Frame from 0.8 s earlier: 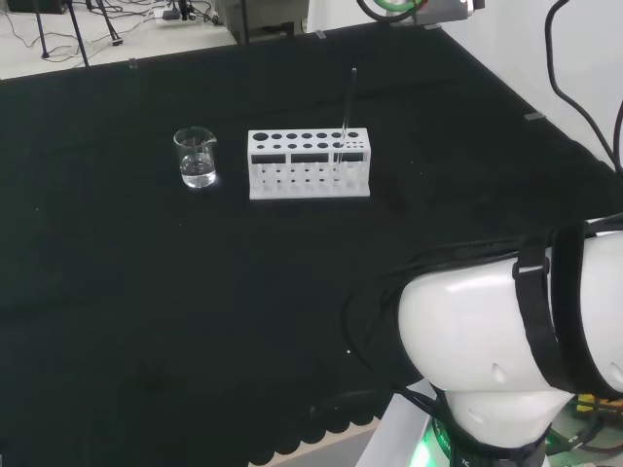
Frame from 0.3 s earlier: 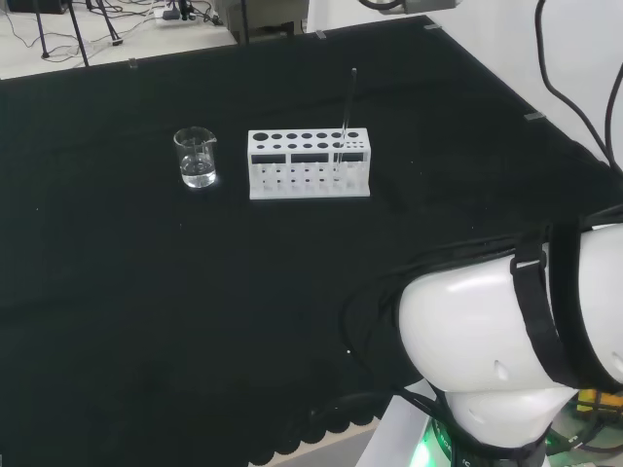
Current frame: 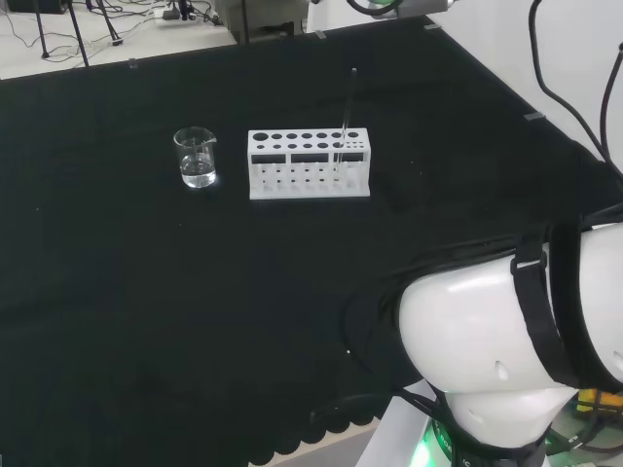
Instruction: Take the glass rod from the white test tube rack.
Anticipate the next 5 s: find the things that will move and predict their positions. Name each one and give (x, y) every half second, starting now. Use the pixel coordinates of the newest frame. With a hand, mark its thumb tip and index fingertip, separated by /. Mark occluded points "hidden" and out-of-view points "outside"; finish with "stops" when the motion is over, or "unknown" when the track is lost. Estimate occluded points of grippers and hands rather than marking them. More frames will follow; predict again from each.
robot hand: outside outside outside outside outside (349, 22)/(355, 0) (338, 50)/(343, 10) (323, 71)/(325, 34) (326, 82)/(327, 44) (333, 85)/(336, 49) (344, 90)/(348, 63)

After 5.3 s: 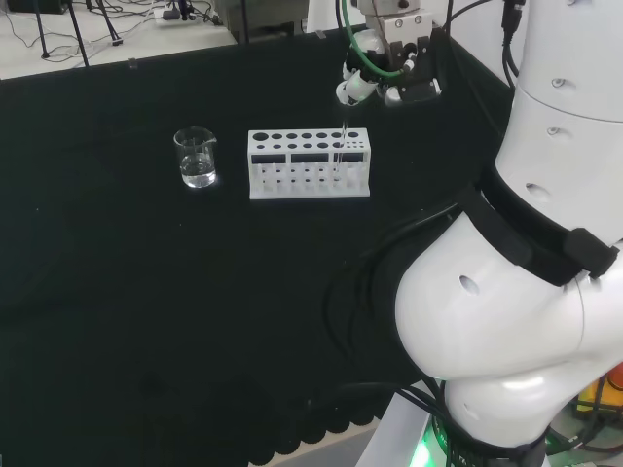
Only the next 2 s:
clear glass rod: (346, 125) (344, 124) (341, 113) (340, 87) (343, 58)
robot hand: (345, 94)/(349, 72) (343, 95)/(342, 76) (342, 80)/(338, 63) (339, 44)/(335, 29) (341, 14)/(340, 3)

